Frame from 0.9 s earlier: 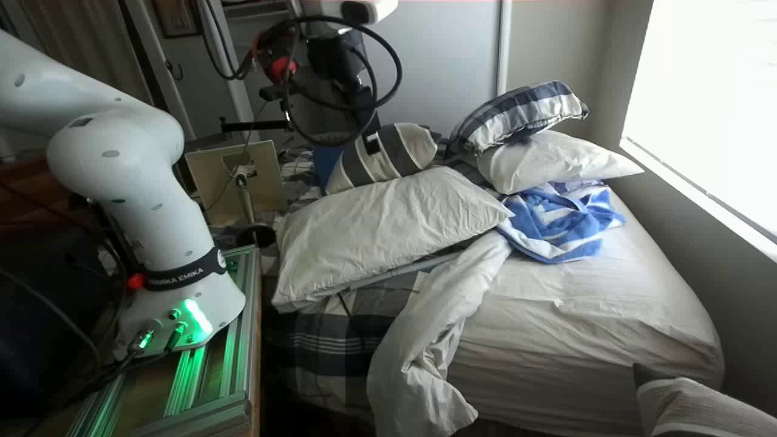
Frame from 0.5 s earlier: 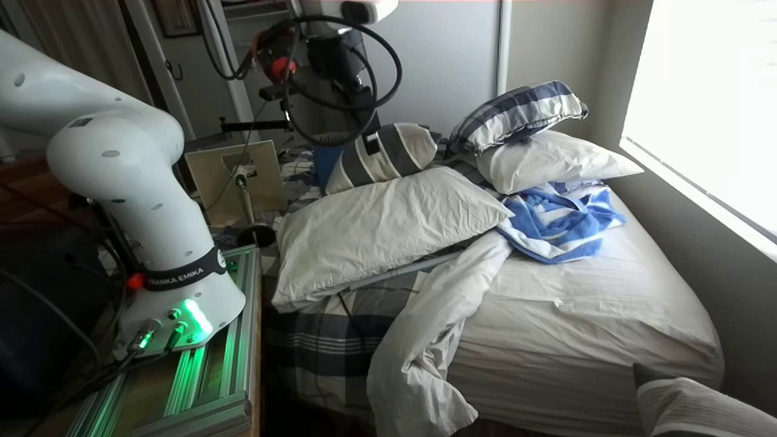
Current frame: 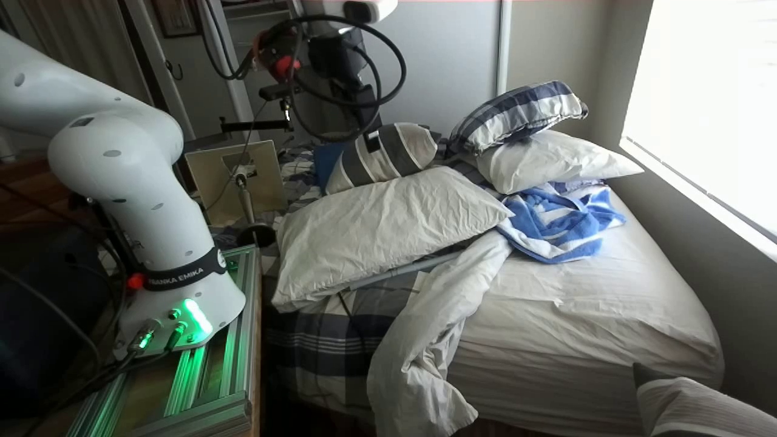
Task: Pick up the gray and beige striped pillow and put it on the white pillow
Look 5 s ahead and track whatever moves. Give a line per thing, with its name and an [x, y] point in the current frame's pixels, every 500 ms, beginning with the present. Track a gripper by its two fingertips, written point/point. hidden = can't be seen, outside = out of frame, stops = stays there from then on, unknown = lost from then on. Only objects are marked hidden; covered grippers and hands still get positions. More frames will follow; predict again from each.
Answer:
gripper: [374, 150]/[356, 132] [353, 116]/[328, 102] [360, 98]/[336, 82] [403, 103]/[379, 87] [409, 103]/[386, 88] [410, 103]/[387, 88] [427, 110]/[407, 94] [449, 129]/[435, 111] [449, 142]/[435, 125] [428, 152]/[415, 135] [417, 145]/[410, 135]

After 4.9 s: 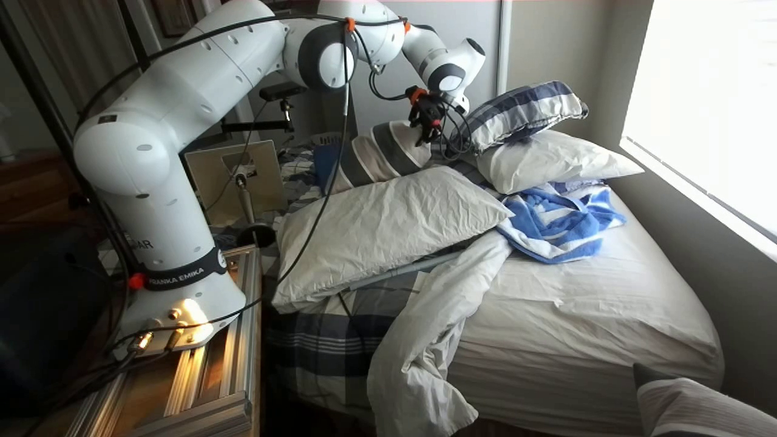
gray and beige striped pillow: [378, 161] [375, 158] [377, 143] [394, 131] [407, 130] [420, 129] [435, 134] [453, 154] [463, 163] stops
gripper: [418, 147]/[410, 136] [408, 126]/[406, 125] [400, 86]/[399, 85] [417, 71]/[417, 70] [420, 78]/[420, 77] [440, 82]/[440, 81] [490, 85]/[490, 83] [516, 98]/[518, 94] [538, 66]/[541, 47] [524, 59]/[522, 42] [494, 65]/[484, 56]

